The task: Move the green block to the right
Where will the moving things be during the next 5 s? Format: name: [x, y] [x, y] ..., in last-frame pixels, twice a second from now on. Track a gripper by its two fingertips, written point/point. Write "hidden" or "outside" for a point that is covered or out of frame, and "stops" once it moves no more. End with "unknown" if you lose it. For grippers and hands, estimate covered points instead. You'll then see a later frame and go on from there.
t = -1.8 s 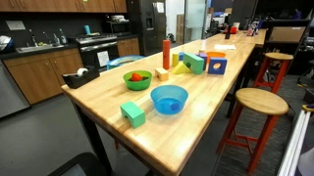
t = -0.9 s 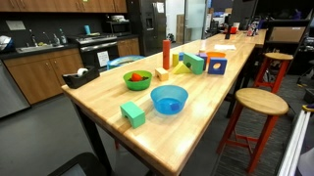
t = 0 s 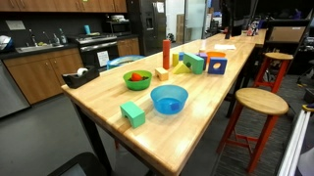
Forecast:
gripper: [225, 28]/[235, 36] [223, 29]/[234, 37] [198, 43]/[210, 50] [198, 43]/[210, 50] [198, 43]/[210, 50] [198, 43]/[210, 50] [198, 44]/[210, 51] [180, 68]/[195, 79] [153, 94]/[163, 110] [118, 93]/[115, 115] [115, 86]/[101, 111]

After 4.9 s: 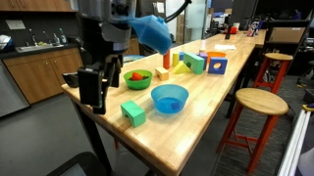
green arch block: [133, 114] [133, 114] [133, 114] [133, 114] [133, 114] [133, 114] [133, 114] [134, 113] [134, 113] [130, 102] [125, 91]
gripper: [113, 87]/[100, 112] [117, 86]/[101, 111] [122, 84]/[105, 108] [130, 88]/[109, 111] [134, 92]/[112, 112] [139, 94]/[115, 109] [143, 99]/[120, 113] [145, 102]/[123, 117] [141, 108]/[129, 117] [140, 110]/[130, 117] [133, 103]/[123, 109]

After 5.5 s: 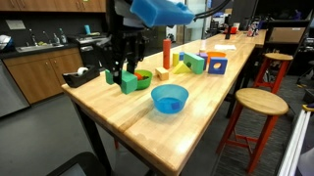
green arch block: [121, 80] [137, 58] [162, 43] [183, 36] [196, 38] [205, 48] [206, 59] [206, 70] [206, 75] [205, 79] [205, 84]
gripper: [129, 79]/[118, 84] [142, 56]/[133, 59] [168, 44]/[162, 44] [189, 34]/[183, 34] [200, 40]/[196, 41] [209, 47]/[207, 50] [207, 62]/[207, 66] [207, 68]/[210, 71] [208, 71]/[211, 74] [204, 77]/[209, 80] [203, 73]/[211, 78]

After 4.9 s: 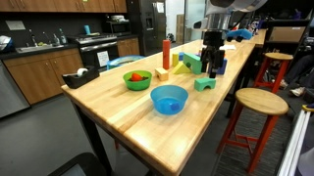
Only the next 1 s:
gripper: [203, 74]/[211, 79] [199, 65]/[202, 70] [197, 55]/[194, 59]

